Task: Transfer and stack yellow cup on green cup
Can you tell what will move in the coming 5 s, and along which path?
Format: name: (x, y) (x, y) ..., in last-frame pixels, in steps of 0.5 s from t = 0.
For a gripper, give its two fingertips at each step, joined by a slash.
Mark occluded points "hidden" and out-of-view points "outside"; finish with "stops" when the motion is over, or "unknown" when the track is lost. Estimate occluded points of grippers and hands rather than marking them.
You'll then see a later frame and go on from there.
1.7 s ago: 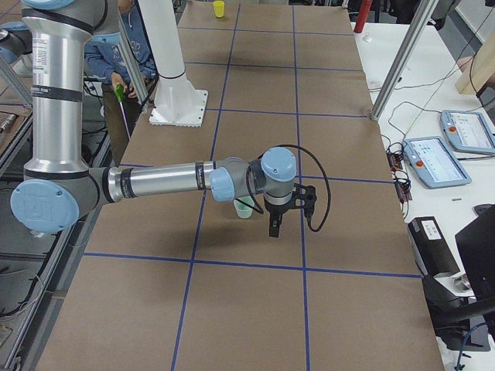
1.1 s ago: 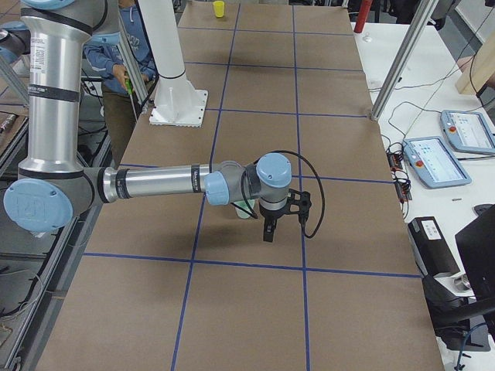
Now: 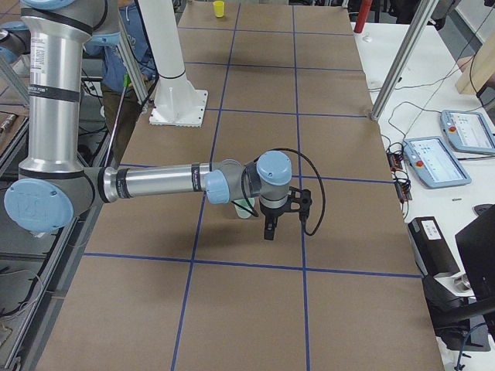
robot's left gripper: outside outside outside outside outside/(271, 2) (268, 4)/(272, 9) (265, 14)/(273, 19) (256, 10)/(266, 15) (244, 2)/(256, 7) (234, 3)/(246, 6) (229, 7)/(241, 7)
robot's right gripper: (274, 210)/(270, 235) (273, 211)/(269, 236) (271, 214)/(267, 238) (270, 214)/(266, 239) (271, 212)/(268, 237) (271, 210)/(268, 235) (271, 209)/(268, 233) (268, 203)/(267, 227) (266, 198)/(265, 223) (266, 196)/(265, 220) (261, 192)/(261, 216)

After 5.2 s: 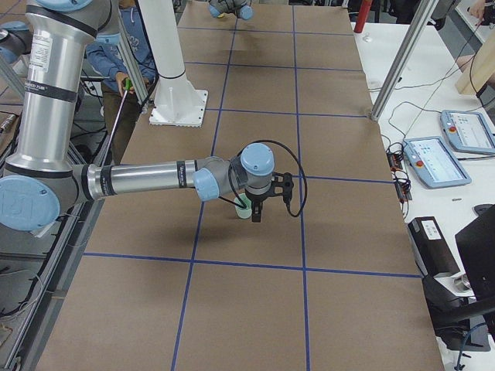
robot's left gripper: (228, 9)/(240, 8) (222, 11)/(233, 10) (218, 12)/(229, 11) (217, 12)/(228, 10) (216, 12)/(227, 10) (214, 11)/(225, 9) (213, 11)/(223, 9) (213, 8)/(221, 7) (216, 0)/(224, 0) outside (252, 1)/(260, 4)

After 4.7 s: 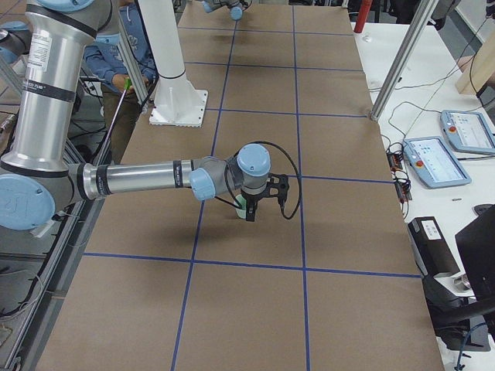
yellow cup: hidden hidden (303, 19) (305, 29) (310, 47) (314, 64) hidden hidden hidden hidden (288, 90)
robot's left gripper: outside/(243, 0) (263, 2)/(271, 5) (290, 16)/(296, 20) (311, 27)/(315, 31) (322, 45)/(323, 48) (313, 71)/(308, 74) (308, 79)/(301, 81) (307, 81)/(300, 83) (305, 83)/(295, 88) (294, 90)/(284, 97) (292, 90)/(282, 97)
robot's right gripper: (254, 191)/(251, 215) (257, 189)/(254, 213) (265, 183)/(264, 207) (275, 179)/(275, 203) (284, 167)/(285, 190) (296, 139)/(298, 161) (299, 113)/(299, 132) (297, 97)/(295, 115) (298, 83)/(295, 101) (297, 77)/(292, 94) (287, 79)/(283, 96)

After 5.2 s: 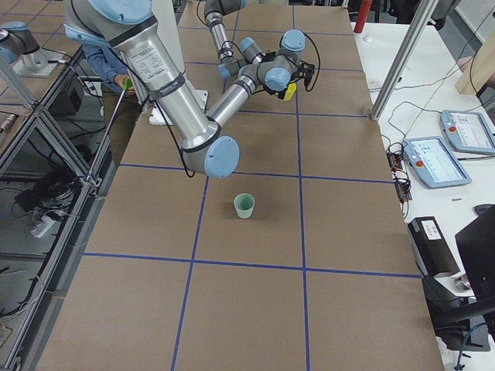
yellow cup: (288, 90) (287, 90) (287, 90) (286, 90) (292, 91) (295, 102) (283, 132) (271, 163) (261, 186) (256, 190) (251, 193)
robot's left gripper: (292, 89)/(282, 96) (292, 87)/(282, 94) (291, 87)/(281, 94) (290, 88)/(279, 95) (290, 84)/(277, 93) (292, 81)/(277, 91) (296, 77)/(283, 88) (304, 69)/(293, 81) stops
robot's right gripper: (286, 81)/(281, 97) (286, 85)/(281, 100) (285, 87)/(282, 98) (285, 86)/(282, 96) (288, 91)/(287, 92) (297, 102)/(297, 103) (291, 137)/(291, 138) (269, 179)/(269, 180) (258, 191)/(257, 192) (253, 193)/(252, 193) (248, 198)/(248, 199)

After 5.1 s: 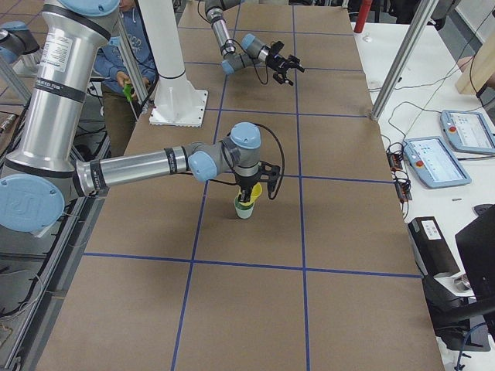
yellow cup: (250, 194) (247, 198) (244, 202) stops
robot's left gripper: (303, 70)/(293, 82) (303, 70)/(292, 82) (303, 70)/(293, 82) (313, 67)/(306, 79) (325, 55)/(321, 66) (322, 29)/(322, 39) outside/(309, 5) outside outside outside outside
robot's right gripper: (248, 199)/(248, 199) (248, 201)/(248, 202) (249, 198)/(246, 206) (251, 198)/(246, 219) (267, 199)/(262, 221) (279, 207)/(272, 229) (292, 207)/(286, 229) (306, 203)/(303, 226) (306, 201)/(304, 225) (301, 199)/(299, 223) (296, 200)/(294, 224)

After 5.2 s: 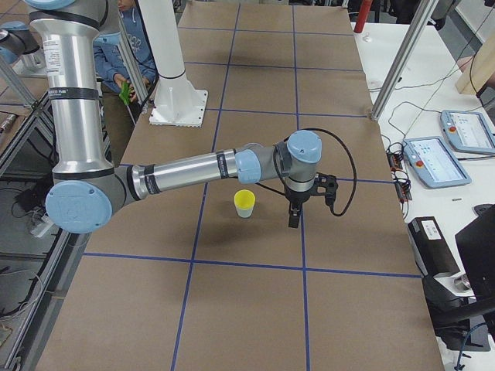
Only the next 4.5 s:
robot's right gripper: (293, 202)/(291, 226) (281, 204)/(278, 227) (277, 203)/(274, 227) (267, 206)/(267, 230) (264, 211)/(264, 235) (263, 218)/(260, 243) (256, 223)/(253, 249) stops

